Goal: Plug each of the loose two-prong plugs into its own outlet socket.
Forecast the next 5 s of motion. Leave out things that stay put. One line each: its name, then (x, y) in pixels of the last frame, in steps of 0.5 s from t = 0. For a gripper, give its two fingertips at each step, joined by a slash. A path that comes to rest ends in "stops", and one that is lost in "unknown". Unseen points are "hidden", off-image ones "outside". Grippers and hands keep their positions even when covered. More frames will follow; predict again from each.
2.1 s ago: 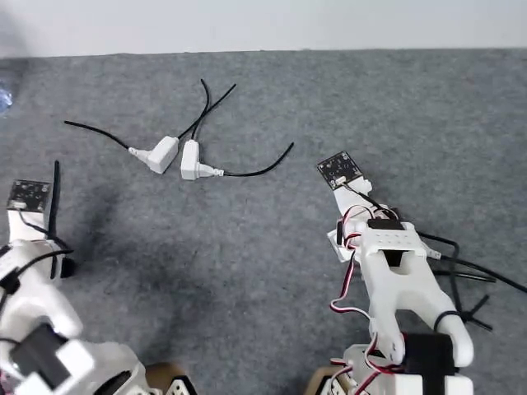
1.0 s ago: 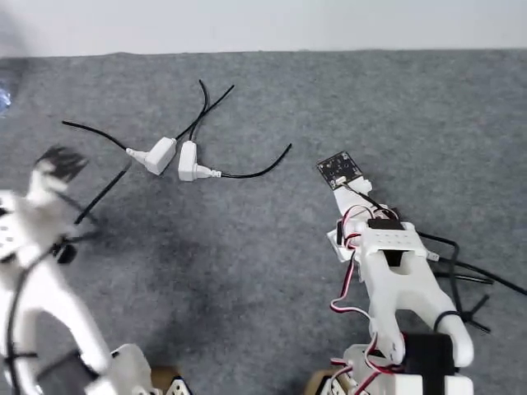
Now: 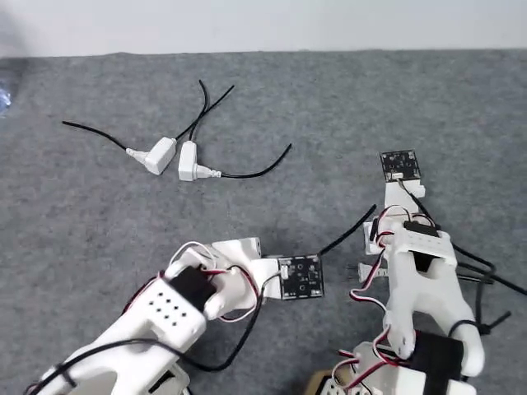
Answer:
white two-prong plug with black cord: (427, 253) (427, 253) (427, 253) (427, 253) (427, 253) (427, 253) (427, 253) (425, 254) (422, 256) (417, 255) (412, 254)
left gripper: (237, 278)/(246, 304) (245, 275)/(250, 308) (242, 260)/(252, 298) (156, 241)/(188, 256) (105, 241)/(147, 241) (114, 253)/(152, 254) (118, 254)/(155, 255) stops
right gripper: (402, 244)/(435, 232) (402, 243)/(436, 231) (402, 243)/(436, 230) (407, 242)/(441, 229) (414, 250)/(441, 233) (420, 264)/(436, 239) (419, 266)/(431, 242) (418, 266)/(428, 243) (417, 266)/(426, 244) (411, 263)/(418, 246) (407, 263)/(413, 246)

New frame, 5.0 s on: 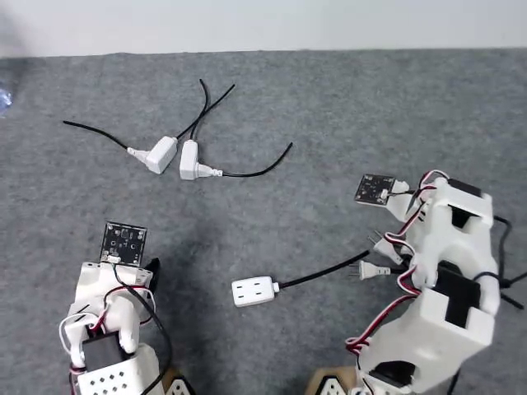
white two-prong plug with black cord: (412, 254) (408, 247) (329, 240) (292, 239) (276, 235) hidden hidden hidden hidden hidden hidden
left gripper: (120, 255)/(157, 258) (158, 249)/(188, 261) (189, 209)/(207, 214) (207, 210)/(254, 219) (204, 211)/(256, 221) (201, 211)/(257, 219) (200, 211)/(256, 217) (190, 213)/(247, 214) (179, 215)/(236, 211) (110, 254)/(163, 235) (105, 256)/(160, 232)
right gripper: (407, 263)/(413, 246) (403, 255)/(408, 239) (326, 249)/(331, 232) (288, 247)/(295, 231) (272, 243)/(278, 227) (271, 243)/(278, 227) (271, 241)/(278, 226) (272, 240)/(279, 225) (273, 239)/(281, 224) (253, 267)/(254, 251) (245, 291)/(244, 275)

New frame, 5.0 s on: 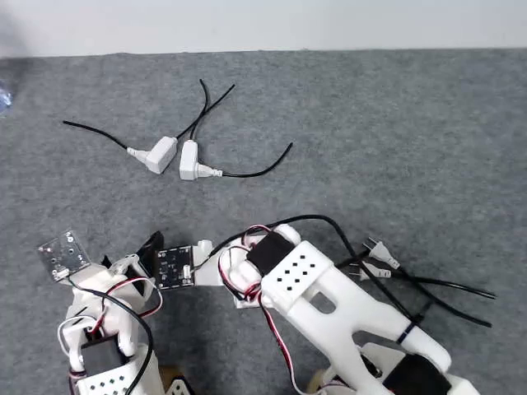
left gripper: (105, 256)/(160, 232) (105, 256)/(160, 232) (105, 256)/(160, 232) (105, 256)/(160, 232) (105, 256)/(160, 232) (105, 256)/(160, 232) (105, 256)/(160, 232) (105, 256)/(159, 232) (106, 254)/(158, 236) (127, 255)/(176, 259) (174, 262)/(216, 292)
right gripper: (245, 291)/(244, 275) (240, 295)/(238, 279) (242, 296)/(239, 280) (244, 297)/(241, 281) (245, 298)/(242, 281) (244, 296)/(241, 279) (243, 293)/(241, 277) (247, 293)/(243, 249) (276, 265)/(295, 207) (321, 233)/(380, 199) (337, 224)/(402, 205)

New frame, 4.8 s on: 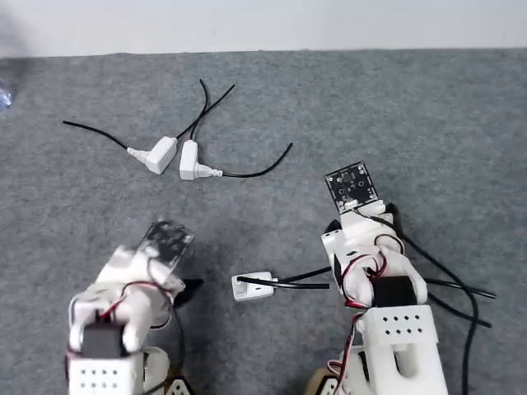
white outlet socket with black cord: (254, 286) (254, 286) (254, 285) (254, 278) (223, 217) (172, 155) (158, 142) (168, 171) stops
white two-prong plug with black cord: (243, 285) (243, 285) (245, 272) (245, 265) (215, 208) (167, 148) (153, 137) (183, 184) stops
left gripper: (156, 259)/(202, 282) (201, 267)/(237, 306) (233, 267)/(257, 310) (245, 263)/(257, 295) (215, 205)/(228, 232) (161, 147)/(182, 168) (143, 135)/(171, 151) (109, 148)/(152, 169) outside outside outside
right gripper: (329, 226)/(392, 204) (349, 221)/(416, 205) (357, 219)/(426, 206) (357, 218)/(425, 205) (356, 219)/(423, 205) (348, 224)/(413, 206) (346, 226)/(410, 207) (346, 225)/(410, 205) (339, 230)/(403, 204) stops

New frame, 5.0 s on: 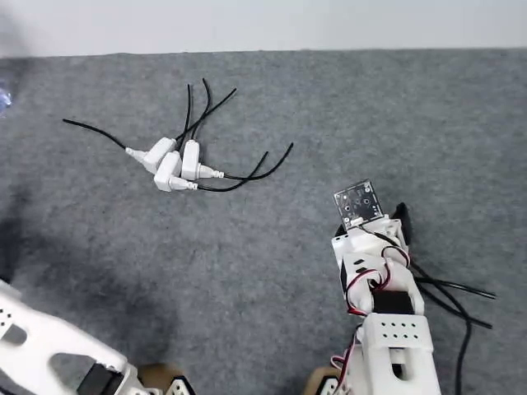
white outlet socket with black cord: hidden hidden (59, 168) (179, 225) (235, 287) (241, 297) stops
left gripper: outside outside (51, 159)/(75, 178) (177, 210)/(188, 237) (234, 272)/(239, 301) (229, 279)/(236, 310) (197, 262)/(224, 294) (177, 259)/(215, 287) (164, 264)/(207, 284) (153, 269)/(202, 282) (153, 269)/(202, 282)
right gripper: (338, 230)/(402, 203) (335, 233)/(399, 204) (333, 234)/(398, 204) (350, 228)/(417, 211) (352, 228)/(419, 211) (352, 228)/(419, 211) (353, 229)/(420, 207) (358, 239)/(417, 213) (365, 255)/(412, 225) (370, 268)/(405, 237) (372, 268)/(397, 243)

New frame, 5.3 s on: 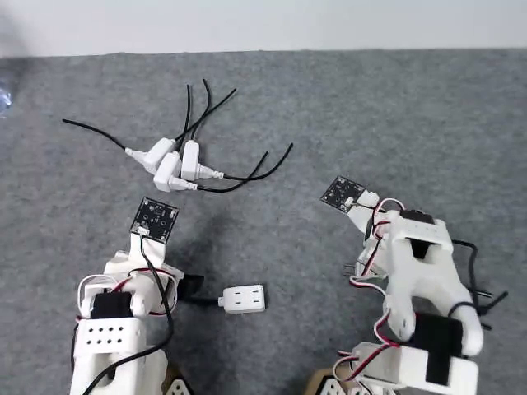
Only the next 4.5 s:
white two-prong plug with black cord: (385, 255) (385, 257) (380, 257) (372, 255) hidden hidden hidden hidden hidden hidden
left gripper: (153, 269)/(202, 282) (153, 269)/(202, 282) (156, 266)/(204, 280) (177, 245)/(230, 255) (208, 221)/(268, 229) (211, 220)/(271, 232) (212, 216)/(271, 231) (211, 216)/(269, 231) (208, 217)/(266, 231) (207, 218)/(263, 231)
right gripper: (375, 267)/(394, 246) (378, 266)/(391, 249) (374, 264)/(384, 250) (345, 259)/(354, 243) (300, 254)/(309, 239) (281, 253)/(289, 237) (276, 249)/(284, 234) stops

